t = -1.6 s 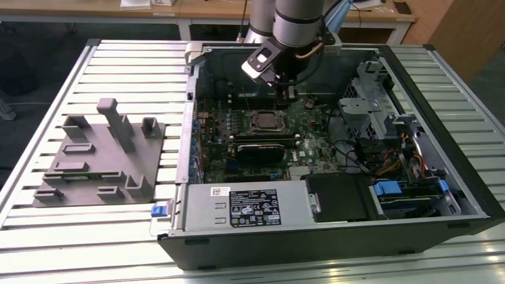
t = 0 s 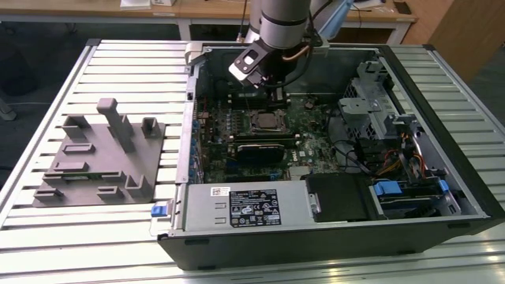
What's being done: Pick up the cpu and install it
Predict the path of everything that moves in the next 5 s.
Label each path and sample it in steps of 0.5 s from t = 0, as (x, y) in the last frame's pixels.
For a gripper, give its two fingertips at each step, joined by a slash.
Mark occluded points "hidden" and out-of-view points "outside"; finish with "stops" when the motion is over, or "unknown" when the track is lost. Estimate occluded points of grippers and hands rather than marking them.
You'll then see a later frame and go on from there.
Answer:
gripper: (269, 113)/(269, 113) (267, 113)/(267, 113) (266, 114)/(266, 113) (266, 114)/(266, 113) (266, 114)/(266, 113) (267, 109)/(267, 109) (268, 104)/(268, 103) stops

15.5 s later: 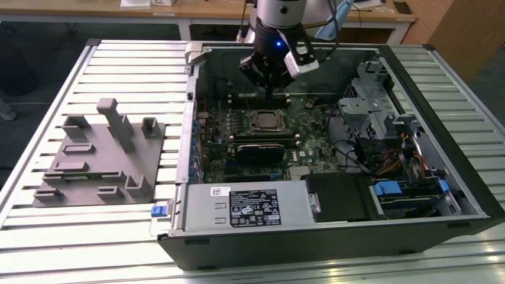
gripper: (267, 102)/(267, 102) (267, 103)/(267, 103) (264, 103)/(263, 103) (254, 103)/(254, 103) (246, 103)/(246, 103) (242, 102)/(241, 102) (239, 102)/(239, 102) (239, 101)/(239, 101) stops

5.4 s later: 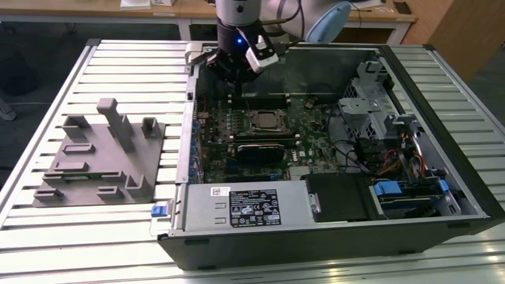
thin metal CPU socket lever: (247, 103) (249, 103) (250, 103) (252, 103) (253, 103) (253, 103) (255, 103) stops
gripper: (238, 97)/(238, 97) (240, 96)/(239, 96) (243, 96)/(243, 96) (250, 97)/(249, 97) (253, 97)/(253, 97) (254, 96)/(254, 96) (257, 97)/(257, 97) (258, 97)/(258, 97) stops

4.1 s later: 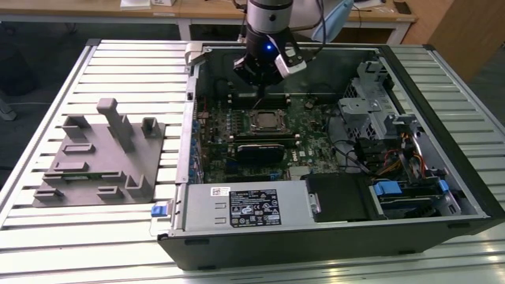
gripper: (260, 99)/(260, 99) (261, 99)/(260, 99) (261, 99)/(261, 99) (261, 99)/(261, 99) (263, 99)/(262, 99) (264, 100)/(263, 100) (266, 101)/(266, 101) (268, 102)/(268, 102) (269, 104)/(269, 104) stops

